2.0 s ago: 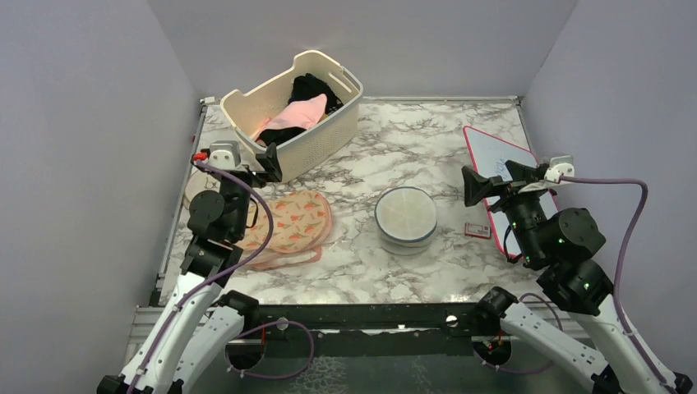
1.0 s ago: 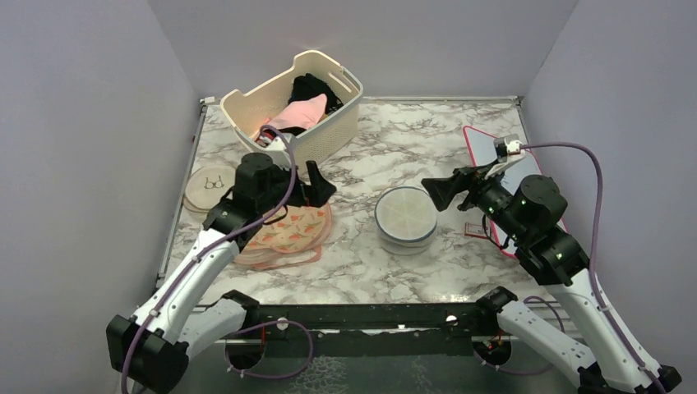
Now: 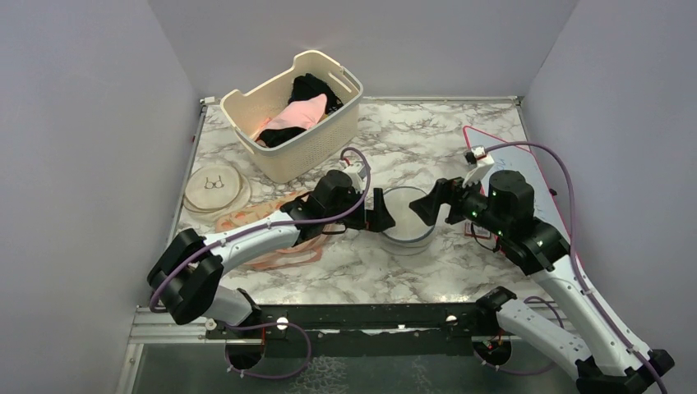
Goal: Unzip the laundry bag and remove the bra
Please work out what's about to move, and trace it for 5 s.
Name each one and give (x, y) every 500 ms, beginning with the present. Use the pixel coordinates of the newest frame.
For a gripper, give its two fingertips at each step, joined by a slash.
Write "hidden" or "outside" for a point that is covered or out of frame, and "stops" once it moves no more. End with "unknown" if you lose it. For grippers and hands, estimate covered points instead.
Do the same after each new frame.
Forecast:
round white mesh laundry bag: (406, 220) (406, 220) (390, 234) (375, 231) (367, 224) (363, 219) (365, 225) (365, 230) (362, 220) (363, 209) (376, 204)
robot's left gripper: (369, 218)/(396, 223) (378, 214)/(392, 216) (367, 231)/(369, 232) (351, 229)/(353, 230) (351, 228)/(353, 229) (352, 216)/(354, 215) (356, 224)/(357, 223) (356, 227)/(357, 227) (355, 234)/(360, 232) (351, 249)/(371, 249) (335, 195)/(365, 199)
robot's right gripper: (411, 203)/(439, 195) (412, 203)/(440, 197) (401, 215)/(424, 203) (384, 226)/(403, 215) (386, 228)/(406, 217) (381, 230)/(401, 222) (383, 221)/(404, 217) (377, 220)/(392, 218) (378, 196)/(380, 195) (368, 198)/(376, 190) (386, 218)/(406, 205)

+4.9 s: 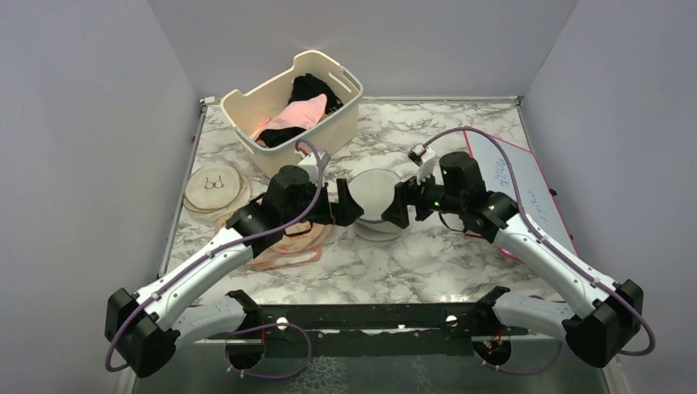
round white mesh laundry bag: (376, 205) (375, 204) (376, 208) (374, 214) (370, 223) (367, 230) stops
robot's left gripper: (335, 205)/(364, 210) (349, 197)/(378, 203) (383, 186)/(414, 202) (390, 196)/(397, 200) (375, 208)/(377, 210) (372, 224)/(374, 226) (370, 226)/(372, 228) stops
robot's right gripper: (382, 216)/(402, 202) (397, 220)/(421, 209) (428, 200)/(455, 189) (435, 203)/(463, 192) (415, 211)/(437, 200) (386, 228)/(396, 210) (386, 229)/(393, 212) (384, 225)/(387, 217) (384, 222)/(385, 219) (385, 219)/(385, 218) (397, 210)/(398, 209)

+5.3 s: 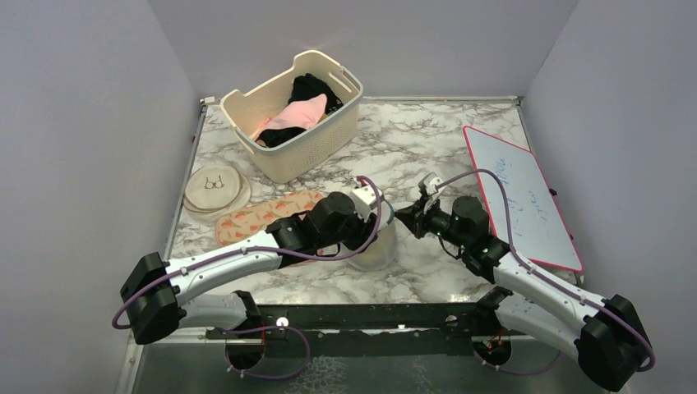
round white mesh laundry bag: (370, 236) (367, 241) (366, 242) (367, 240) (368, 240) (378, 239) (388, 239) (387, 239) stops
robot's left gripper: (369, 229)/(377, 236) (379, 215)/(393, 226) (382, 225)/(386, 227) (380, 220)/(383, 222) (379, 221)/(381, 222) (381, 218)/(383, 220) (375, 214)/(388, 224) (380, 210)/(394, 220) (385, 212)/(387, 214) (381, 211)/(383, 213) (377, 214)/(382, 219)

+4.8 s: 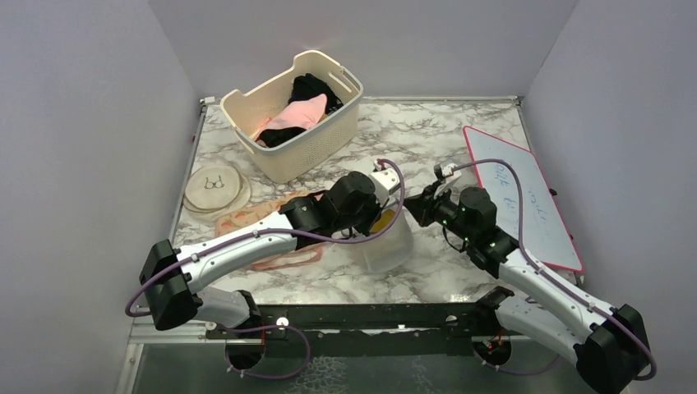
yellow bra: (380, 227) (376, 229) (375, 229) (375, 229) (376, 232) (374, 233) (372, 236) (382, 244) stops
robot's right gripper: (403, 199)/(404, 198) (396, 206)/(397, 205) (394, 210)/(395, 209) (395, 207)/(396, 206) stops

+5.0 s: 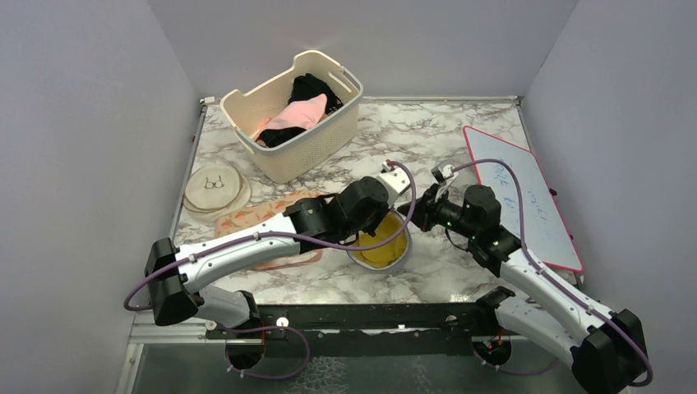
robot's left gripper: (379, 209)/(382, 211) (373, 206)/(381, 213) (376, 206)/(388, 217) (380, 208)/(382, 210) (376, 205)/(378, 208) (365, 202)/(375, 213) (371, 211)/(375, 216) (371, 212)/(373, 214) (374, 217)/(376, 219) (374, 201)/(376, 203) (370, 193)/(372, 195)
robot's right gripper: (400, 207)/(400, 206) (397, 209)/(398, 208) (396, 216)/(397, 215) (397, 213)/(397, 212) (390, 210)/(391, 209) (392, 211)/(393, 210) (393, 214)/(393, 213) (390, 215)/(391, 214) (385, 210)/(386, 208) (396, 206)/(409, 197) (398, 231)/(416, 223)

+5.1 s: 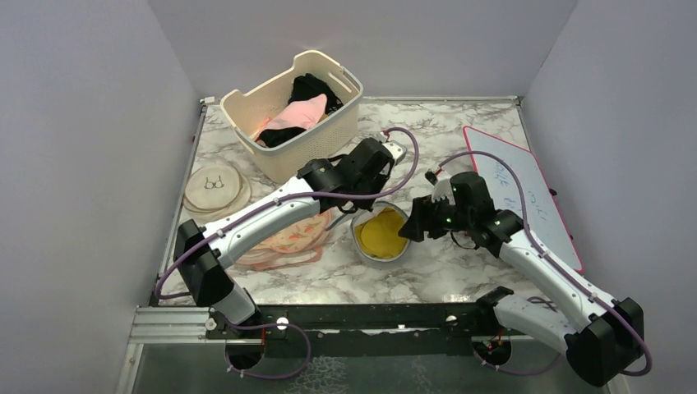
robot's left gripper: (370, 196)/(373, 198) (367, 192)/(369, 194) (366, 190)/(368, 192) (353, 165)/(370, 179) (356, 185)/(381, 200) (382, 228)/(401, 236) (396, 235)/(407, 240) (400, 242)/(407, 245) (401, 241)/(403, 242) (396, 202)/(398, 204) (389, 224)/(402, 231)
robot's right gripper: (400, 232)/(415, 227) (405, 238)/(412, 237) (410, 241)/(411, 241) stops

